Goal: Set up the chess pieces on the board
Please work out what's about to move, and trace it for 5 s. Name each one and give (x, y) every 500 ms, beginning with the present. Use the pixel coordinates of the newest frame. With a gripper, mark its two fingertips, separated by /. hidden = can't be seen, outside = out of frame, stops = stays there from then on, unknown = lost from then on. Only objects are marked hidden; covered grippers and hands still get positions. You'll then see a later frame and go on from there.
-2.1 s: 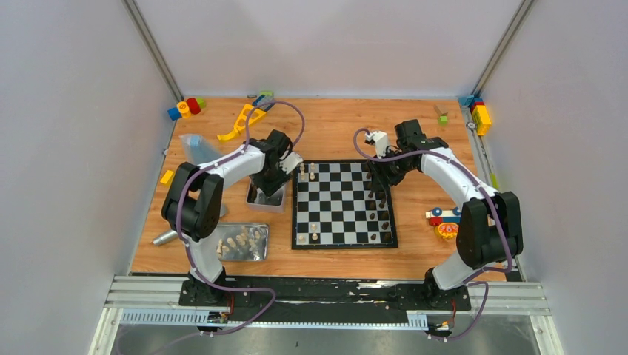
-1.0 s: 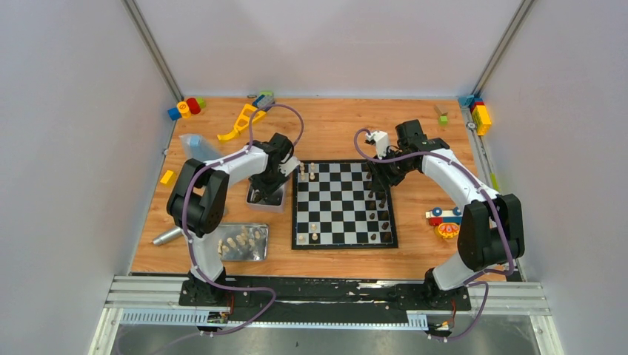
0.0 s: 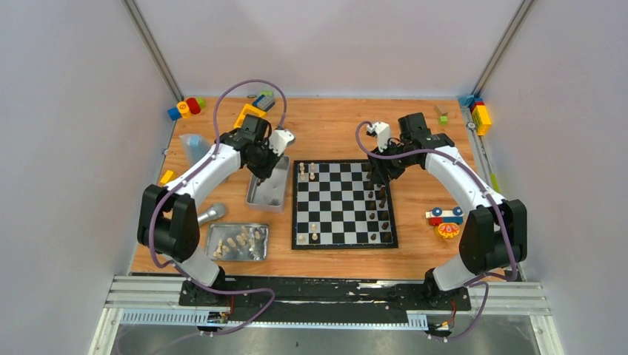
dark brown chess piece: (259, 180) (293, 172) (314, 158) (335, 143) (338, 144) (339, 144) (339, 145) (340, 147) (321, 140) (296, 148) (274, 155)
robot's left gripper: (268, 174)/(270, 176) (299, 167)/(301, 169) (333, 143)/(333, 144) (334, 134)/(335, 134) (339, 137)/(340, 137) (339, 137)/(340, 137) (339, 138)/(340, 138) (340, 140)/(340, 141) (327, 136)/(328, 138) (293, 146)/(294, 148) (273, 153)/(274, 156)
robot's right gripper: (372, 181)/(380, 174) (364, 176)/(370, 169) (349, 166)/(352, 159) (344, 157)/(347, 152) (342, 156)/(344, 153) (341, 157)/(341, 154) (340, 154)/(340, 152) (341, 156)/(341, 155) (346, 167)/(347, 165) (341, 194)/(342, 192) (350, 199)/(351, 196)

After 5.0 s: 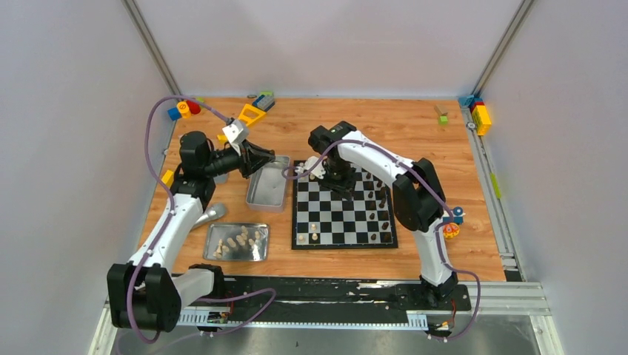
dark brown chess piece: (273, 156) (260, 154) (260, 154) (260, 152) (261, 142) (263, 137) (264, 138) (266, 139) (268, 141) (272, 143) (274, 145)
robot's left gripper: (272, 154)/(273, 156) (258, 151)/(260, 153) (258, 151)/(260, 153) (258, 150)/(260, 153) (262, 137)/(263, 139) (262, 133)/(263, 135) (261, 133)/(263, 135) (266, 137)/(268, 139) (267, 138)/(269, 140) (272, 141)/(273, 143) (274, 143)/(276, 145)
robot's right gripper: (351, 199)/(352, 197) (361, 200)/(362, 197) (362, 204)/(362, 200) (357, 207)/(357, 198) (354, 195)/(358, 184) (351, 206)/(358, 196) (349, 203)/(355, 195) (353, 205)/(355, 201) (355, 203)/(357, 202) (368, 220)/(369, 217) (372, 226)/(373, 224)

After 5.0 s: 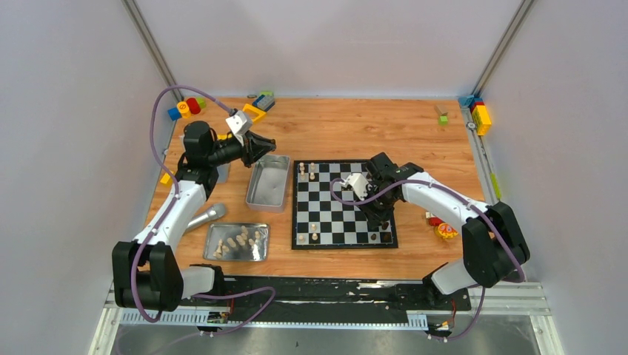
dark brown chess piece: (274, 145) (274, 145) (284, 149) (329, 153) (368, 162) (379, 165) (383, 164) (386, 163) (385, 164) (380, 172) (372, 179)
robot's left gripper: (274, 143)/(275, 146) (274, 144)/(276, 146) (280, 146)/(281, 148) (328, 152)/(329, 154) (369, 160)/(370, 162) (383, 165)/(383, 167) (386, 166)/(386, 168) (388, 164)/(388, 165) (387, 164)/(388, 166) (379, 176)/(379, 178) (371, 173)/(371, 176)
robot's right gripper: (372, 226)/(373, 224) (371, 227)/(373, 224) (368, 227)/(375, 215) (387, 184)/(398, 174) (405, 185)/(417, 179) (406, 185)/(419, 179) (406, 185)/(418, 179) (406, 185)/(417, 180) (405, 185)/(417, 180) (400, 184)/(411, 179) (376, 172)/(383, 166)

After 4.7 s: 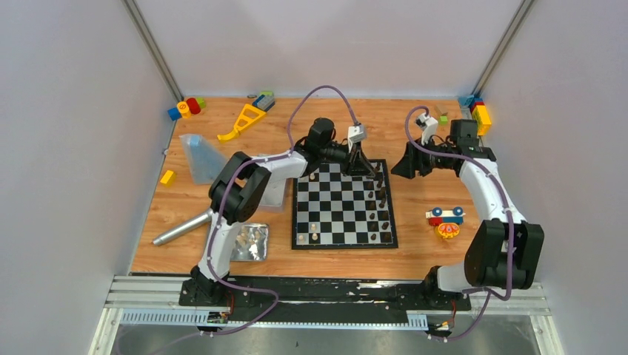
dark brown chess piece: (377, 177) (368, 182) (363, 185) (362, 186) (361, 187) (360, 188) (359, 188) (369, 172) (376, 167) stops
robot's left gripper: (375, 173)/(375, 175) (367, 180)/(367, 182) (366, 184)/(365, 187) (365, 186)/(365, 188) (365, 188)/(364, 190) (363, 189)/(362, 191) (359, 180)/(357, 186) (345, 164)/(344, 175) (326, 163)/(326, 175) (319, 167)/(320, 180) (318, 169)/(318, 181)
robot's right gripper: (392, 171)/(400, 166) (367, 176)/(372, 170) (366, 178)/(369, 173) (363, 183)/(365, 179) (362, 186)/(364, 182) (362, 186)/(362, 185) (363, 185)/(364, 184) (369, 172)/(370, 171) (379, 167)/(380, 166) stops

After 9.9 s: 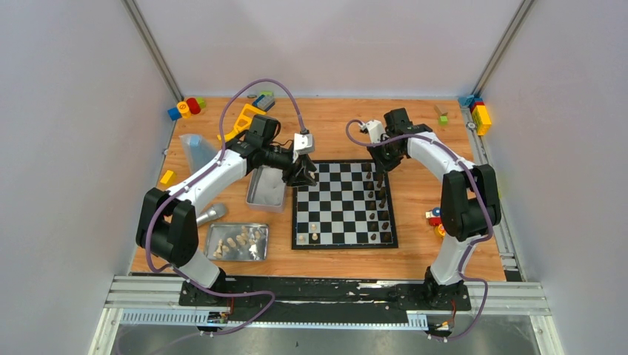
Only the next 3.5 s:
robot's left gripper: (316, 171)/(316, 184) (316, 171)/(316, 184) (315, 171)/(316, 184) (315, 170)/(316, 184) (311, 167)/(312, 181) (257, 144)/(271, 160) (204, 150)/(233, 161) (196, 160)/(227, 168)
robot's right gripper: (378, 172)/(379, 172) (378, 172)/(379, 171) (378, 171)/(379, 170) (377, 170)/(379, 169) (373, 166)/(385, 159) (403, 140)/(427, 130) (412, 170)/(440, 164) (411, 176)/(440, 166)

